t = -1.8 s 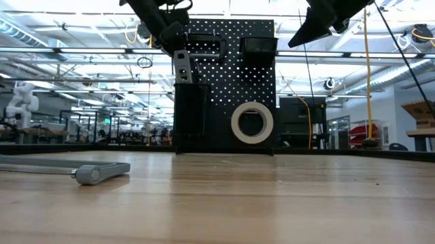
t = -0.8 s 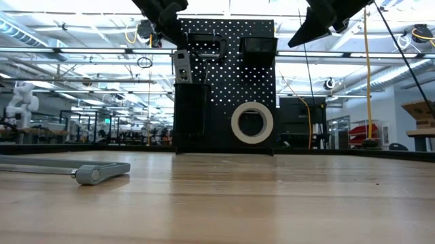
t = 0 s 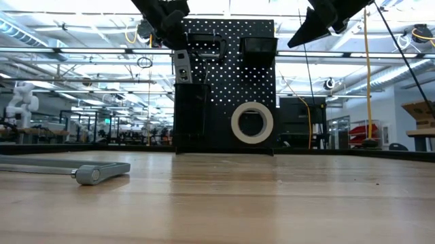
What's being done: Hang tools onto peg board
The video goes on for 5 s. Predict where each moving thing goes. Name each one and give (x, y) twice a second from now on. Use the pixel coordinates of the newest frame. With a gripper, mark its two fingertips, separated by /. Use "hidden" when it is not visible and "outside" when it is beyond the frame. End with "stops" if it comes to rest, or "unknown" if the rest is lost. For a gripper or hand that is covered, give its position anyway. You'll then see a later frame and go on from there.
clear safety glasses: (194, 81) (194, 80) (194, 79) (195, 77) (194, 63) (193, 31) (197, 13) (188, 50) (178, 88) (179, 114) (183, 128)
robot's left gripper: (187, 56)/(189, 55) (191, 66)/(193, 65) (196, 64)/(199, 63) (197, 64)/(197, 64) (193, 47)/(193, 47) (192, 9)/(192, 9) outside (173, 24)/(172, 24) (173, 70)/(173, 71) (188, 73)/(188, 74) (188, 121)/(188, 122)

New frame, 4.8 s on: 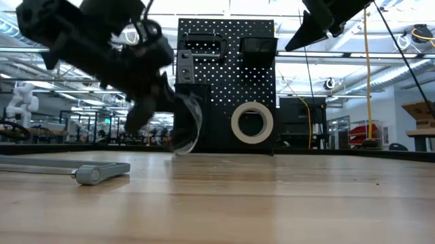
clear safety glasses: (184, 125) (181, 132) (179, 140) (183, 142) (202, 144) stops
grey hacksaw: (52, 168) (52, 168) (52, 168) (52, 168) (52, 168) (52, 168) (52, 168) (51, 168) (50, 169) (40, 169) (30, 170)
robot's left gripper: (187, 109)/(187, 109) (187, 125)/(187, 129) (183, 131)/(182, 136) (177, 120)/(172, 132) (131, 104)/(118, 104) (35, 120)/(5, 110) outside outside outside outside outside

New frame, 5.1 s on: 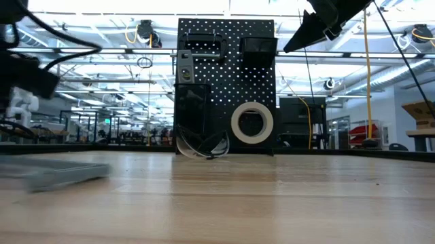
grey hacksaw: (29, 170) (54, 114) (138, 34) (173, 17) (185, 19) (194, 38) (198, 41) (198, 39) (199, 41) (199, 43) (200, 45)
robot's left gripper: outside (20, 118)/(19, 119) (115, 38)/(119, 37) (138, 16)/(143, 19) (156, 5)/(161, 9) (166, 29)/(171, 32) (169, 30)/(174, 34) (169, 29)/(174, 33) (168, 32)/(173, 36) (171, 34)/(176, 38) (171, 34)/(178, 40)

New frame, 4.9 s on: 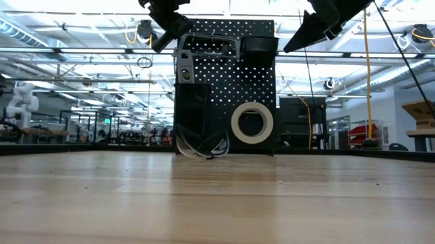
grey hacksaw: (199, 45) (201, 46) (200, 47) (199, 47) (179, 65) (171, 75) stops
robot's left gripper: (171, 33)/(177, 38) (171, 33)/(179, 40) (170, 33)/(177, 41) (169, 28)/(176, 35) (169, 29)/(175, 36) (158, 29)/(165, 35) (133, 47)/(140, 53) (130, 81)/(140, 80) (133, 98)/(145, 89) (146, 106)/(156, 97) (154, 103)/(164, 93)

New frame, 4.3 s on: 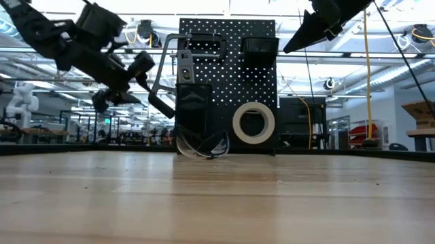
grey hacksaw: (171, 75) (171, 75) (171, 75) (171, 75) (171, 75) (171, 74) (171, 73) (175, 69) (176, 60) (180, 44) (186, 20)
robot's left gripper: (142, 101)/(153, 91) (152, 103)/(162, 94) (152, 104)/(162, 95) (150, 108)/(162, 99) (149, 107)/(164, 95) (156, 111)/(171, 100) (159, 105)/(169, 97) (160, 103)/(167, 98) (155, 87)/(162, 83) (153, 72)/(160, 69) (160, 41)/(167, 40)

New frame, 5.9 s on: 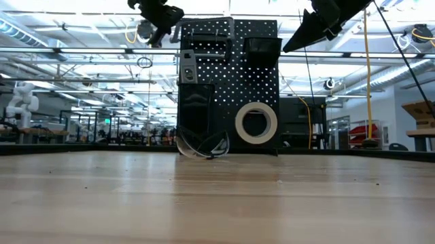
grey hacksaw: (195, 30) (196, 39) (196, 38) (201, 43) (203, 41) (199, 37) (202, 41) (203, 45) (202, 44) (201, 42) (200, 41)
robot's left gripper: (164, 30)/(170, 33) (166, 35)/(172, 38) (167, 34)/(172, 38) (170, 36)/(175, 40) (171, 35)/(177, 39) (167, 31)/(174, 35) (169, 34)/(175, 38) (171, 38)/(177, 42) (172, 31)/(178, 35) (171, 31)/(177, 35) (168, 35)/(174, 39)

